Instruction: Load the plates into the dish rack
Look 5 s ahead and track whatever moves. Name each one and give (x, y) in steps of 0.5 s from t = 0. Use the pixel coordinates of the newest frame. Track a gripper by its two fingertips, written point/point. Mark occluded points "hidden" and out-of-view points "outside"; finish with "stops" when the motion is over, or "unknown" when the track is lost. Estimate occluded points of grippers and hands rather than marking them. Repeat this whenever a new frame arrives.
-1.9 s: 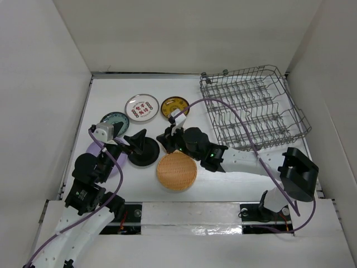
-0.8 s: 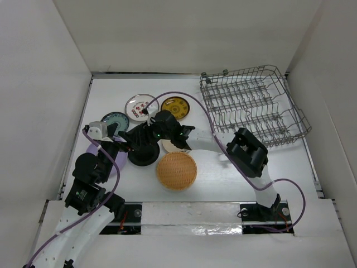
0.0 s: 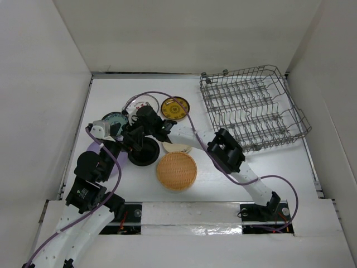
black plate: (143, 151) (143, 151) (144, 152) (143, 155) (144, 156) (153, 125) (213, 75) (266, 71) (293, 81) (282, 91) (279, 96)
robot's left gripper: (120, 123)/(142, 126) (126, 124)/(139, 126) (131, 125)/(137, 126) (130, 125)/(141, 127) (126, 124)/(142, 127) (122, 124)/(144, 128) (121, 125)/(143, 132) (121, 127)/(142, 137) stops
robot's right gripper: (122, 143)/(127, 138) (129, 143)/(134, 138) (148, 139)/(154, 134) (149, 146)/(151, 144) (150, 143)/(150, 143) (148, 118)/(148, 118) (229, 70)/(229, 70) (291, 72)/(291, 72) (304, 79)/(304, 79) (291, 87)/(291, 87) (286, 92)/(286, 92)

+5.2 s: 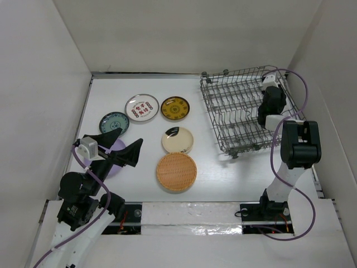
orange woven plate: (177, 171) (177, 171) (177, 171) (177, 171) (177, 171) (174, 172) (165, 172) (159, 138) hidden hidden hidden
robot's left gripper: (121, 128)/(142, 138) (121, 128)/(142, 138) (121, 127)/(142, 135) (126, 125)/(146, 132) (140, 128)/(143, 129) (138, 127)/(147, 130) (134, 127)/(145, 130) (131, 127)/(143, 131) (128, 130)/(140, 135) stops
robot's right gripper: (281, 95)/(285, 95) (271, 90)/(290, 91) (221, 76)/(221, 76) (185, 122)/(185, 122) (184, 151)/(192, 147) (182, 161)/(188, 158) (177, 163)/(177, 163) (170, 126)/(170, 126) (247, 65)/(247, 65) (275, 71)/(275, 71) (286, 83)/(286, 83)

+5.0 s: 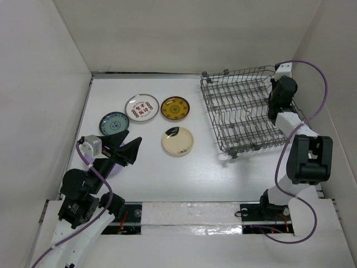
cream plate with dark patch: (177, 141) (177, 141) (177, 141) (177, 141) (177, 141) (177, 141) (177, 141) (173, 145) (164, 149) (197, 96) (256, 89)
robot's left gripper: (128, 130)/(140, 137) (129, 131)/(141, 137) (129, 131)/(141, 137) (129, 130)/(141, 136) (131, 128)/(143, 134) (132, 127)/(145, 131) (134, 127)/(146, 131) (132, 127)/(144, 132) (130, 128)/(142, 132) (130, 129)/(143, 135) (128, 130)/(140, 136)
robot's right gripper: (286, 83)/(286, 83) (280, 93)/(280, 93) (273, 96)/(285, 95) (247, 80)/(265, 81) (199, 97)/(199, 97) (177, 127)/(186, 123) (179, 132)/(186, 129) (175, 138)/(181, 136) (172, 139)/(172, 139) (224, 82)/(224, 82) (274, 90)/(274, 90)

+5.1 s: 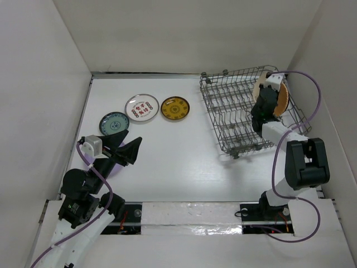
cream plate with dark patch: (264, 88) (270, 93) (268, 99) (268, 101) stops
robot's left gripper: (128, 130)/(140, 136) (128, 130)/(140, 137) (128, 130)/(140, 137) (128, 130)/(141, 137) (129, 130)/(141, 136) (129, 130)/(141, 136) (134, 133)/(136, 133) stops
robot's right gripper: (276, 88)/(276, 88) (280, 89)/(280, 89) (278, 94)/(278, 94) (272, 102)/(278, 102) (266, 88)/(276, 89) (232, 67)/(232, 67) (177, 97)/(184, 96) (182, 110)/(190, 113) (181, 112)/(187, 116) (183, 115)/(184, 116) (184, 115)/(184, 115)

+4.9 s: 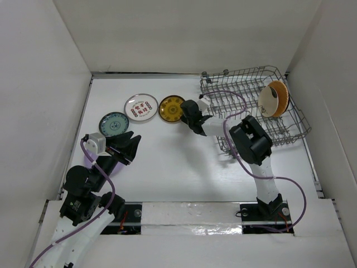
yellow patterned plate: (172, 108) (172, 112) (200, 80) (253, 78) (264, 89) (262, 95) (261, 102) stops
robot's left gripper: (133, 131)/(139, 135) (134, 131)/(140, 134) (134, 133)/(140, 137) (130, 136)/(136, 141) (129, 136)/(135, 141) (129, 136)/(136, 141) (129, 136)/(136, 141) (129, 136)/(136, 141) (133, 134)/(138, 138) (138, 132)/(139, 132) (144, 130)/(145, 130)
robot's right gripper: (184, 115)/(185, 115) (185, 114)/(185, 114) (215, 84)/(215, 84) (271, 87)/(271, 87) (272, 90)/(272, 90) (271, 97)/(271, 97) (267, 103)/(268, 103) (262, 96)/(277, 97) (228, 70)/(229, 70) (158, 97)/(160, 97) (149, 111)/(158, 113)

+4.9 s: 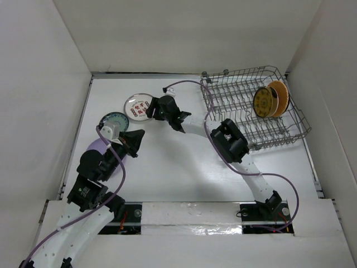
white plate with red characters: (141, 107) (140, 106) (140, 107) (141, 108) (147, 97) (245, 80) (263, 97) (263, 101) (262, 102) (258, 100) (259, 101)
robot's left gripper: (143, 130)/(144, 130) (144, 128)/(145, 129) (146, 129)/(147, 129) (144, 129)/(146, 130) (140, 131)/(142, 132) (135, 134)/(137, 135) (132, 136)/(135, 138) (132, 136)/(135, 138) (132, 136)/(135, 138) (134, 135)/(136, 136) (136, 133)/(138, 134)
robot's right gripper: (147, 111)/(156, 112) (150, 112)/(156, 115) (153, 114)/(153, 114) (154, 115)/(154, 115) (163, 103)/(163, 103) (252, 93)/(252, 93) (270, 106)/(270, 106) (274, 110)/(274, 110) (271, 108)/(271, 108) (264, 101)/(270, 104) (217, 87)/(222, 88)

